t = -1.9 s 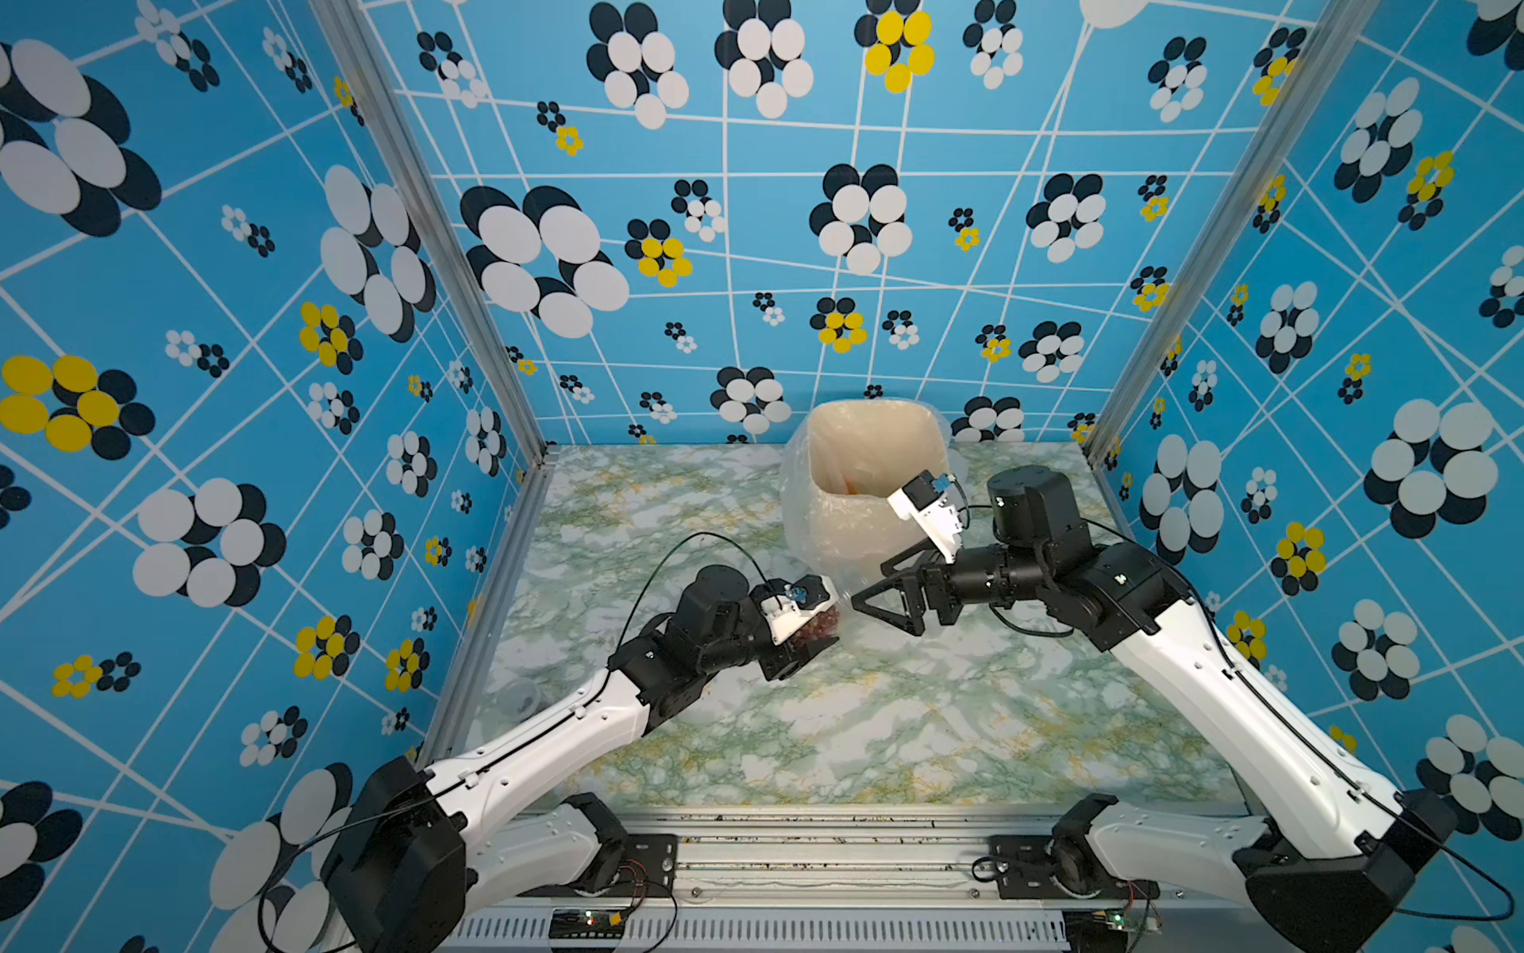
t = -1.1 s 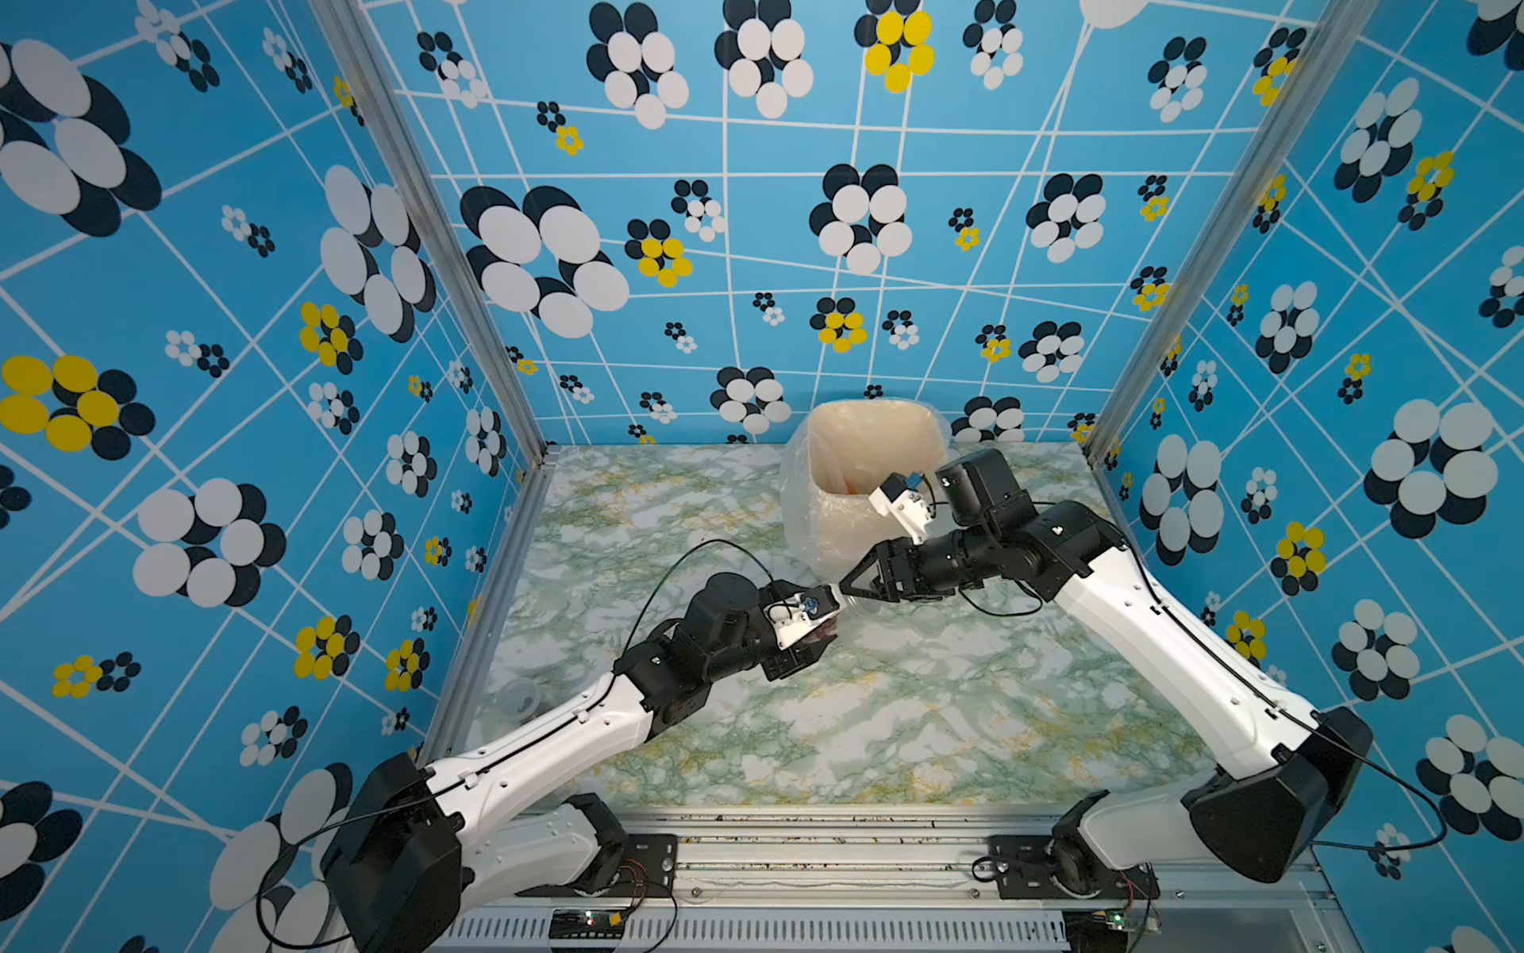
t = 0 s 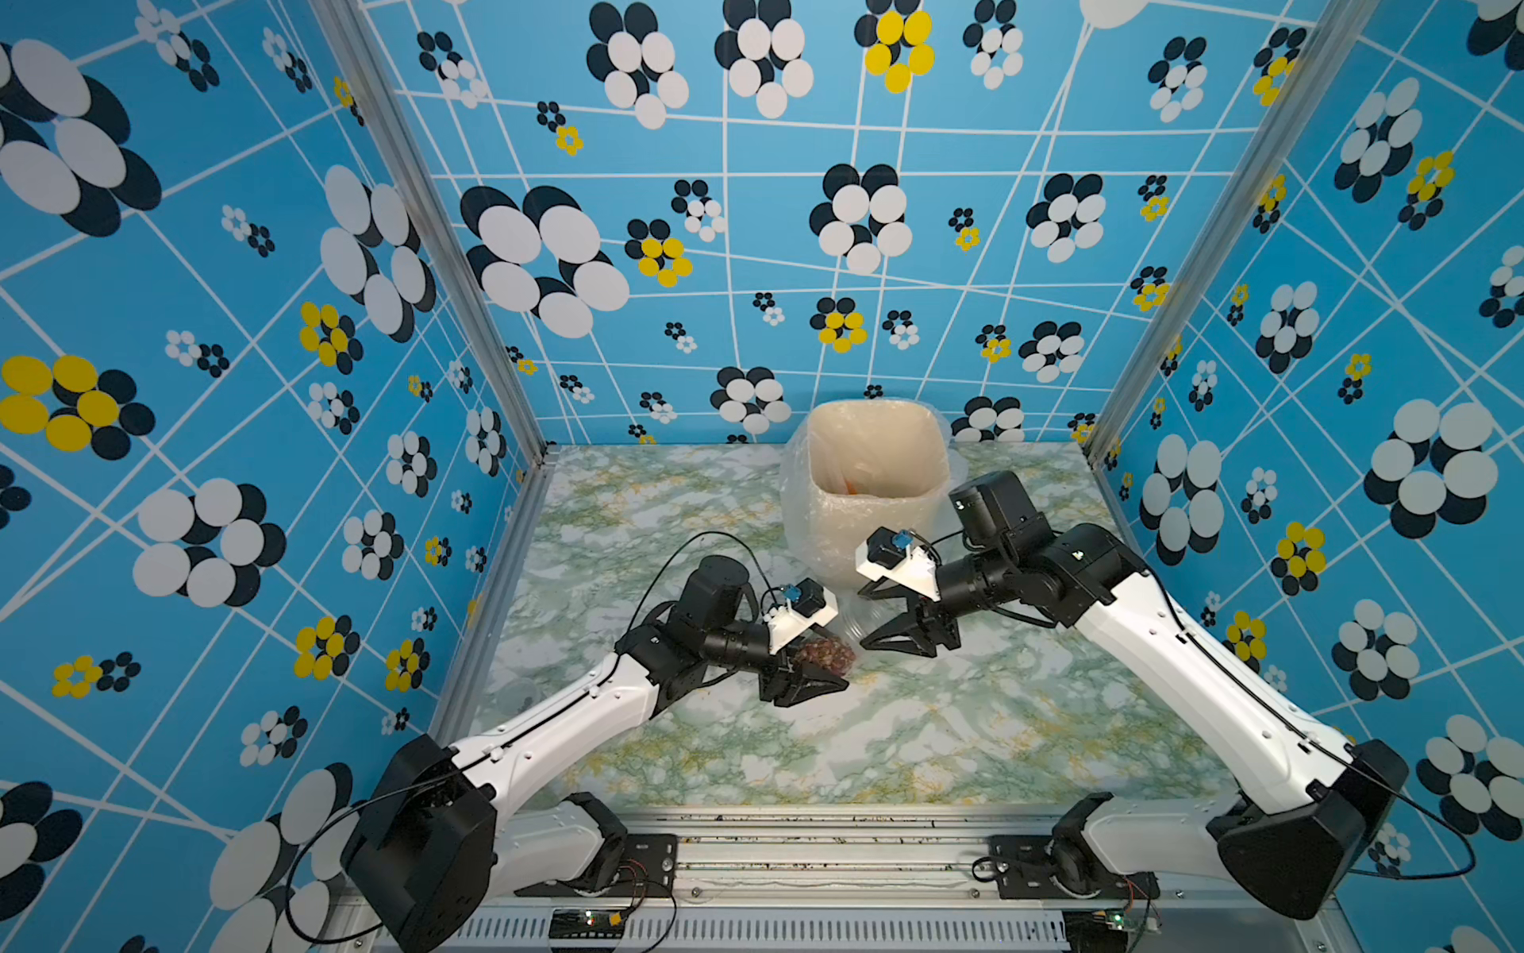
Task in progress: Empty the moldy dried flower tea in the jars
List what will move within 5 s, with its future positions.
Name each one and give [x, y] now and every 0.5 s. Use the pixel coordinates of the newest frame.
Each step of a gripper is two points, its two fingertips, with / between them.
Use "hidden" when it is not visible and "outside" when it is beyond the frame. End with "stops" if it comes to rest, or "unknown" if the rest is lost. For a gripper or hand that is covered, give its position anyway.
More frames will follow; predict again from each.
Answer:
clear jar of dried flower tea: [824, 653] [819, 629] [817, 619] [814, 617] [812, 617] [814, 625] [818, 632] [816, 626] [812, 615] stops
clear jar lid: [853, 624] [843, 605] [841, 593] [840, 591] [839, 591] [840, 598] [848, 602] [844, 595] [836, 586] stops
robot's left gripper: [841, 642]/[848, 681] [832, 610]/[846, 651] [821, 588]/[840, 630] [816, 581]/[836, 623] [815, 582]/[834, 623] [822, 601]/[839, 642] [836, 616]/[844, 656] [838, 618]/[844, 657] [810, 575]/[831, 612] stops
robot's right gripper: [863, 643]/[862, 600] [855, 624]/[866, 562] [853, 559]/[891, 543] [849, 576]/[889, 575] [842, 585]/[870, 585] [846, 604]/[867, 585] [853, 618]/[858, 576] [853, 619]/[855, 575] [848, 587]/[878, 545] [830, 553]/[873, 554] [830, 565]/[859, 568]

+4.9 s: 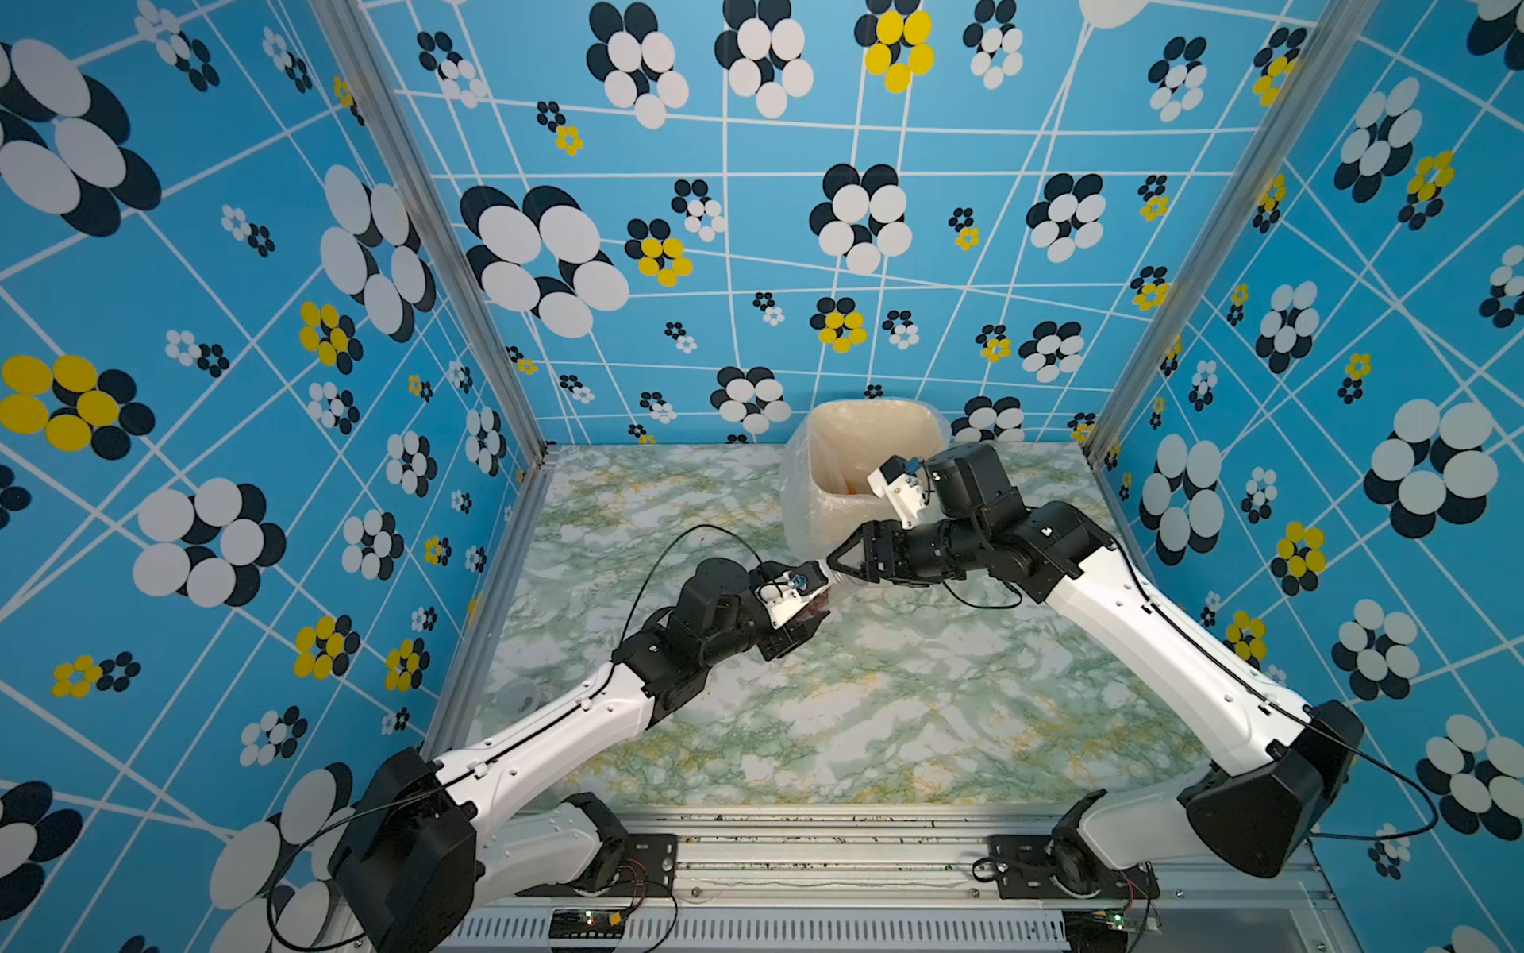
clear jar of dried flower tea: [805, 603] [810, 615] [814, 634] [813, 624] [809, 615] [804, 608] [803, 607] [803, 609] [816, 627] [821, 639] [822, 639]
clear jar lid: [829, 574] [836, 586] [843, 603] [840, 598] [834, 590] [827, 580] [825, 577] [826, 579] [844, 598] [850, 608] [850, 610]
robot's left gripper: [805, 570]/[828, 608] [817, 595]/[834, 634] [833, 625]/[837, 661] [834, 625]/[837, 662] [810, 578]/[827, 616] [804, 580]/[824, 619] [802, 580]/[822, 619] [802, 585]/[822, 624] [833, 616]/[843, 656] [839, 630]/[845, 669] [838, 629]/[845, 665]
robot's right gripper: [829, 563]/[861, 567] [835, 590]/[858, 576] [846, 617]/[851, 579] [847, 622]/[849, 578] [842, 576]/[866, 537] [829, 550]/[863, 548] [825, 564]/[859, 565] [826, 570]/[851, 568] [850, 609]/[861, 578] stops

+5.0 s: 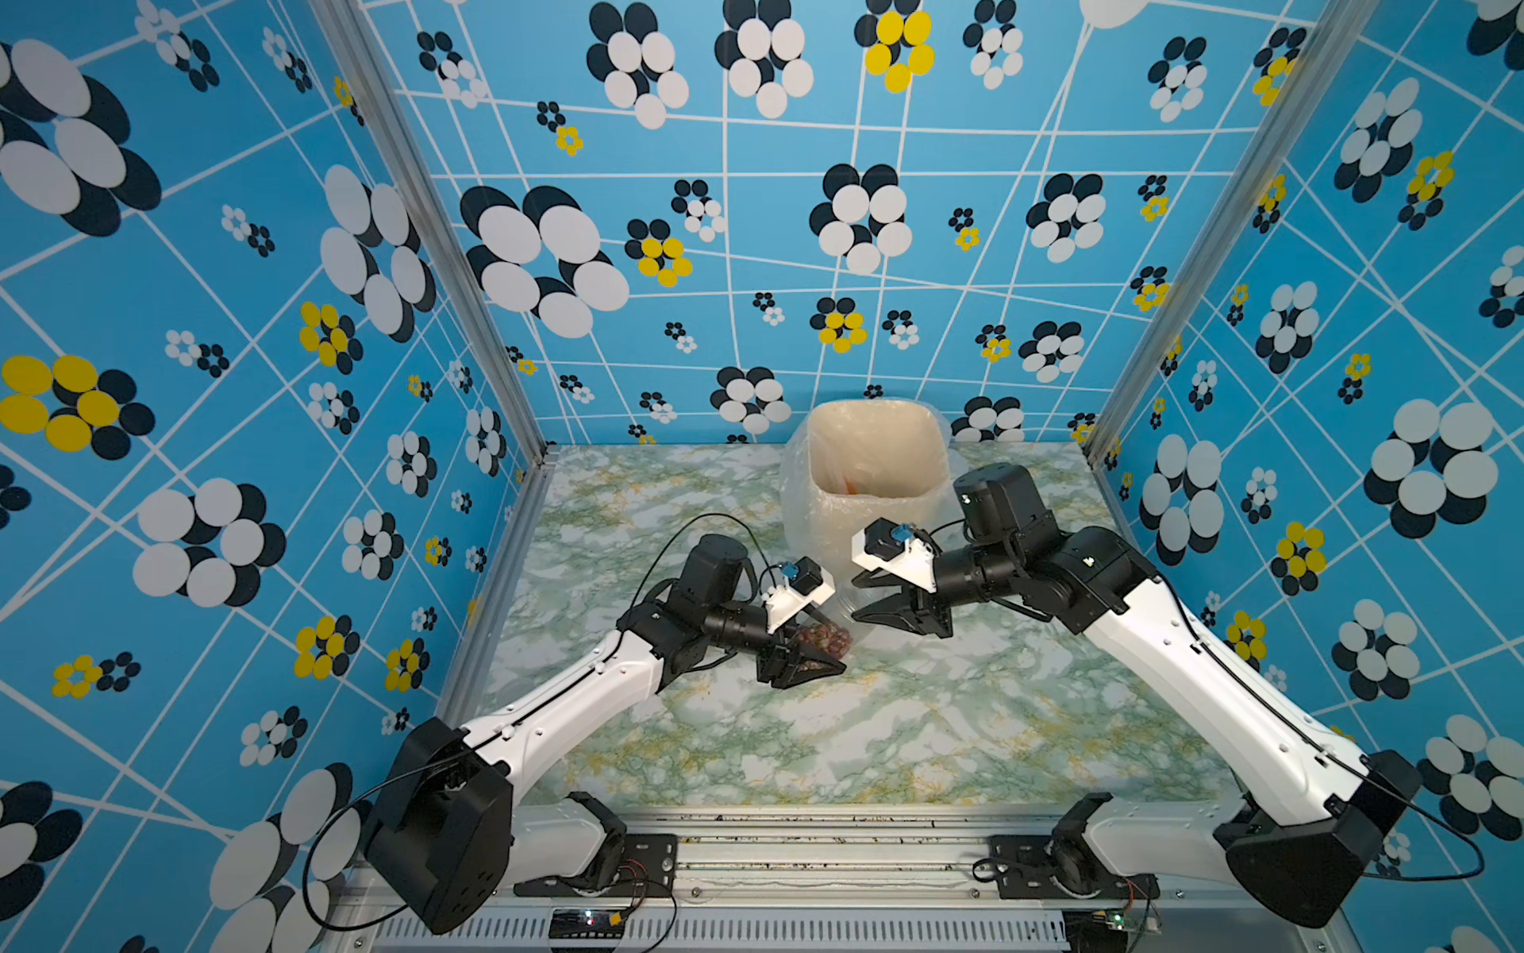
clear jar of dried flower tea: [822, 639] [812, 608] [812, 611] [813, 617] [822, 628] [826, 634] [822, 630] [814, 617] stops
clear jar lid: [850, 610] [833, 584] [836, 585] [839, 591] [851, 601] [857, 609] [851, 605] [840, 592] stops
robot's left gripper: [838, 629]/[845, 665] [819, 587]/[835, 627] [818, 585]/[836, 627] [816, 587]/[833, 629] [840, 613]/[849, 656] [841, 623]/[848, 666] [829, 608]/[841, 649] [810, 580]/[829, 620] [808, 579]/[827, 620] [807, 580]/[826, 621] [816, 603]/[830, 646]
robot's right gripper: [854, 617]/[855, 585] [840, 577]/[874, 540] [837, 584]/[878, 568] [835, 590]/[861, 579] [859, 624]/[868, 584] [863, 637]/[863, 589] [851, 606]/[871, 541] [848, 564]/[891, 551] [841, 572]/[878, 570] [835, 580]/[863, 578] [841, 608]/[862, 588]

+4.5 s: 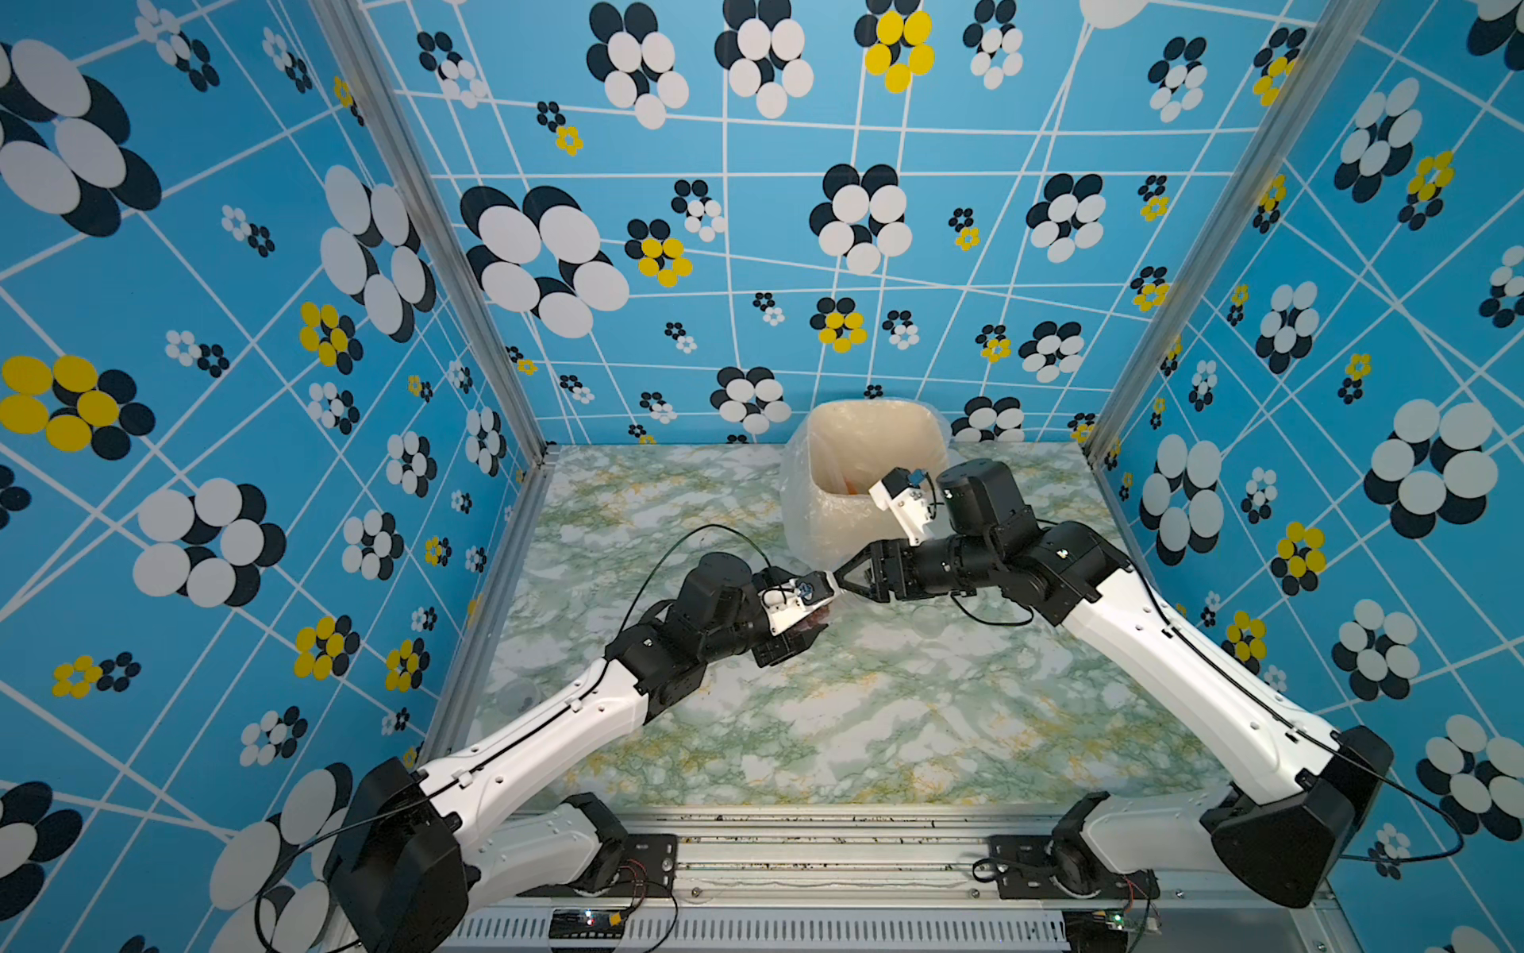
clear jar of dried flower tea: [807, 612] [810, 621] [812, 629] [810, 631] [788, 604] [771, 590] [765, 587] [764, 585] [764, 583] stops
clear jar lid: [836, 584] [844, 590] [853, 596] [861, 603] [870, 618] [864, 641] [853, 663] [844, 679] [835, 689] stops
robot's left gripper: [807, 580]/[826, 621] [816, 603]/[830, 646] [830, 631]/[837, 671] [825, 621]/[836, 660] [791, 578]/[814, 617] [768, 558]/[796, 592] [764, 553]/[793, 586] stops
robot's right gripper: [835, 580]/[863, 578] [841, 608]/[862, 588] [856, 630]/[862, 585] [866, 615]/[875, 567] [871, 619]/[891, 581] [856, 640]/[883, 615] [842, 659]/[868, 636] [836, 680]/[861, 655] [823, 694]/[846, 667] [815, 701]/[845, 665] [803, 664]/[843, 620]

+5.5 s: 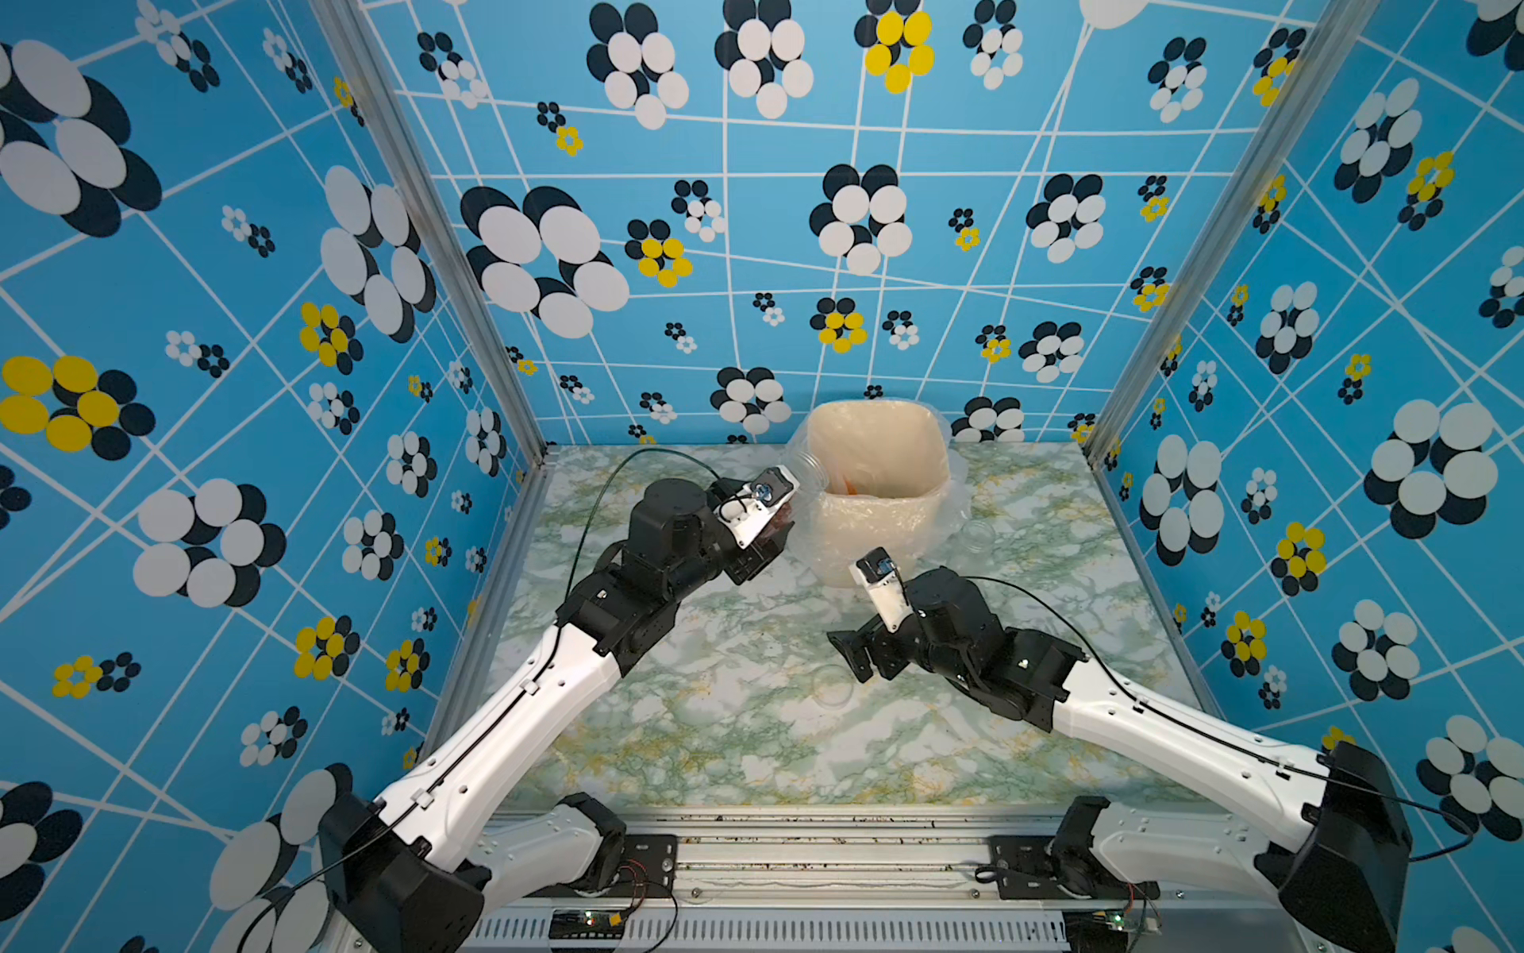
clear jar of dried flower tea: [767, 522] [783, 476] [795, 457] [807, 451] [818, 445] [823, 445] stops
robot's left gripper: [760, 484]/[791, 520] [769, 441]/[795, 480] [769, 416]/[783, 458] [781, 413]/[781, 454] [796, 382]/[787, 421] [811, 387]/[794, 421] [812, 390]/[792, 420] [819, 390]/[798, 418] [820, 401]/[805, 433] [814, 410]/[810, 449] [816, 413]/[815, 452]
robot's right gripper: [830, 635]/[878, 596] [866, 613]/[921, 586] [870, 604]/[925, 588] [873, 609]/[927, 596] [877, 612]/[931, 599] [878, 612]/[933, 601] [875, 613]/[927, 606] [879, 606]/[927, 604] [899, 557]/[935, 562] [910, 456]/[924, 482] [875, 424]/[878, 445]

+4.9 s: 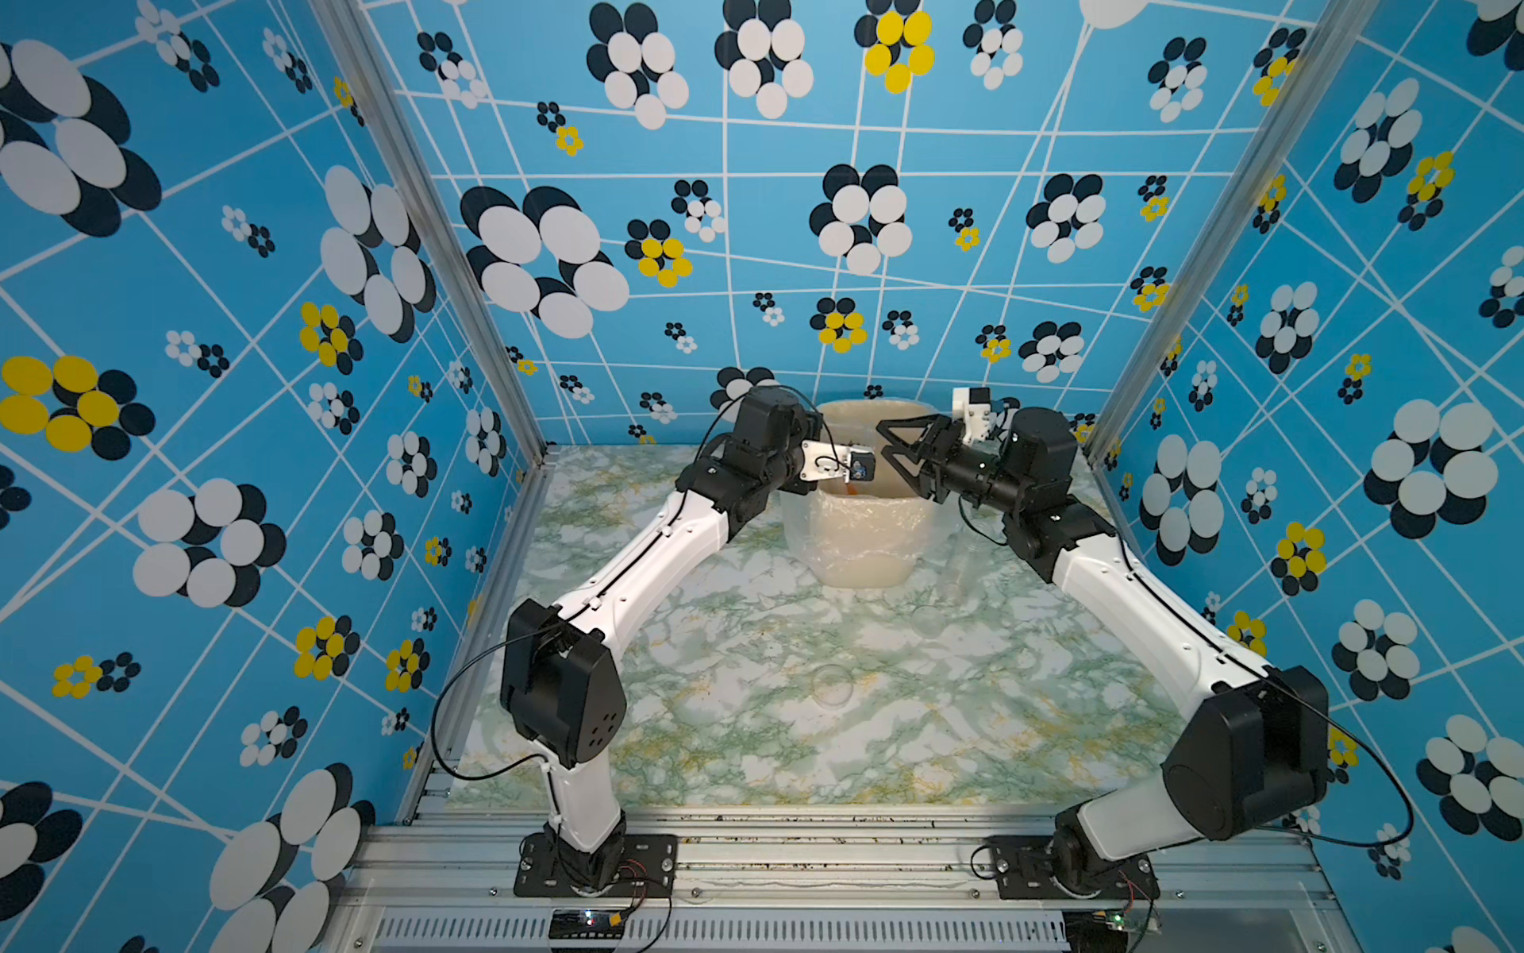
robot's left gripper: [816, 413]/[815, 452] [816, 413]/[815, 452] [816, 412]/[815, 452] [812, 411]/[814, 451] [803, 399]/[815, 453] [774, 394]/[807, 452] [703, 385]/[754, 383] [746, 429]/[770, 391] [763, 426]/[775, 382] [780, 438]/[791, 395] [787, 436]/[794, 395]
robot's right gripper: [879, 425]/[883, 449] [866, 422]/[866, 434] [860, 423]/[860, 427] [858, 421]/[857, 423] [862, 422]/[861, 424] [867, 415]/[866, 417] [864, 418]/[863, 420] [863, 416]/[863, 418] [860, 412]/[859, 414] stops

